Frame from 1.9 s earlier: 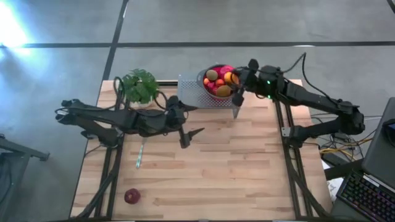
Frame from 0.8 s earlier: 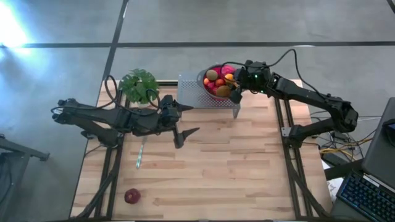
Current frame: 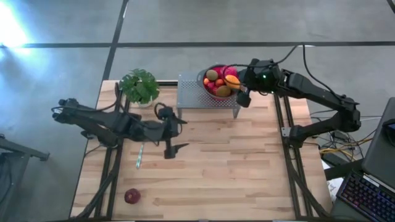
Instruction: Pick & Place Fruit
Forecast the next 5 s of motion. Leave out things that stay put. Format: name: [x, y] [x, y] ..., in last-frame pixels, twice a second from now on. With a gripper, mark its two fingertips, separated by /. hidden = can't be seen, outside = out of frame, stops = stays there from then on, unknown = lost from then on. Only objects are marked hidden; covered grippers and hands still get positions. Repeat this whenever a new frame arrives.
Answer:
robot's left gripper: [187, 121]/[189, 141] [174, 154]/[175, 175] [151, 179]/[155, 198] [135, 193]/[143, 210] [137, 192]/[142, 210] [131, 193]/[134, 212] [129, 193]/[133, 211] [132, 190]/[136, 208] [130, 189]/[135, 206] [131, 187]/[135, 203] [131, 190]/[134, 203]
robot's right gripper: [230, 88]/[236, 75] [238, 90]/[244, 78] [238, 90]/[245, 76] [237, 91]/[244, 78] [237, 91]/[245, 77] [237, 91]/[245, 77] [238, 91]/[244, 78] [237, 92]/[245, 78] stops

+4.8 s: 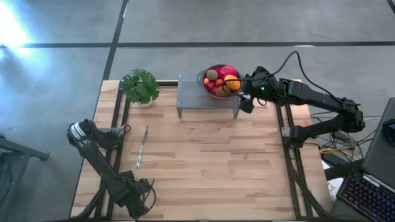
dark red apple: hidden hidden [162, 174] [183, 161] [198, 146] [201, 142] stops
robot's left gripper: [131, 190]/[135, 203] [133, 189]/[137, 202] [163, 168]/[167, 180] [188, 156]/[191, 170] [204, 140]/[205, 153] [207, 136]/[207, 149] [208, 133]/[208, 146] [209, 136]/[208, 149] stops
robot's right gripper: [237, 94]/[243, 80] [237, 93]/[243, 81] [226, 119]/[226, 107] [222, 148]/[221, 134] [223, 156]/[221, 139] [216, 154]/[215, 137] [210, 147]/[213, 129] [198, 148]/[201, 131] [196, 146]/[199, 131] [197, 145]/[200, 131] [198, 143]/[201, 130]

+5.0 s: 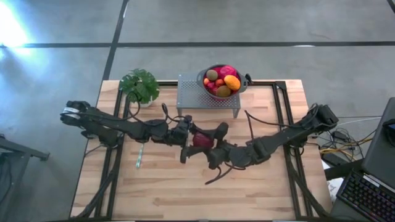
dark red apple: [203, 141] [215, 125] [220, 92] [218, 81] stops
robot's left gripper: [208, 135]/[208, 150] [200, 125]/[202, 143] [192, 122]/[194, 140] [192, 122]/[194, 140] [192, 126]/[193, 144] stops
robot's right gripper: [198, 143]/[201, 130] [209, 129]/[213, 116] [214, 94]/[221, 81] [213, 87]/[219, 74] [211, 87]/[215, 74] [212, 87]/[217, 73] [213, 88]/[217, 75] [213, 90]/[217, 75] [213, 90]/[217, 75] [216, 89]/[220, 73] [217, 91]/[222, 74]

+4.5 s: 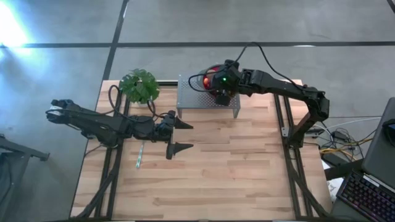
silver table knife: [142, 147] [142, 147] [142, 147] [142, 147] [142, 147] [142, 147] [142, 147] [144, 147] [147, 148] [158, 142] [169, 128]
robot's left gripper: [192, 127]/[193, 144] [192, 127]/[193, 144] [192, 130]/[192, 147] [172, 129]/[178, 143] [148, 141]/[160, 150] [139, 150]/[152, 157] [135, 154]/[148, 161] [137, 158]/[147, 162] [141, 161]/[143, 162] [151, 159]/[153, 160] [168, 141]/[170, 142]
robot's right gripper: [216, 89]/[220, 73] [217, 91]/[222, 74] [222, 95]/[226, 78] [242, 109]/[247, 91] [249, 108]/[255, 92] [249, 108]/[256, 92] [250, 111]/[255, 95] stops

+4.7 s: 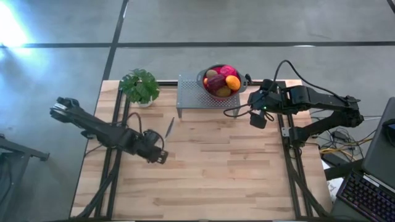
silver table knife: [164, 139] [172, 121] [180, 103] [188, 86] [192, 86] stops
robot's left gripper: [158, 154]/[159, 155] [172, 128]/[173, 128] [181, 102]/[182, 102] [182, 98]/[183, 98] [186, 98]/[187, 98] [188, 99]/[189, 99] [186, 98]/[191, 98] [177, 89]/[182, 89] [175, 104]/[176, 106] [171, 142]/[171, 142] [154, 136]/[154, 136]
robot's right gripper: [249, 111]/[254, 95] [249, 111]/[254, 95] [249, 111]/[254, 95] [249, 112]/[254, 95] [249, 113]/[254, 96] [249, 113]/[254, 96] [249, 113]/[254, 96] [247, 112]/[253, 96] [244, 119]/[246, 110] [245, 127]/[245, 127] [241, 126]/[241, 126]

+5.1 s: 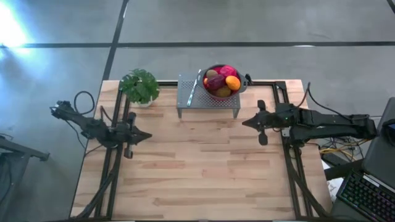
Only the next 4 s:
robot's right gripper: [242, 124]/[242, 124] [250, 122]/[250, 122] stops

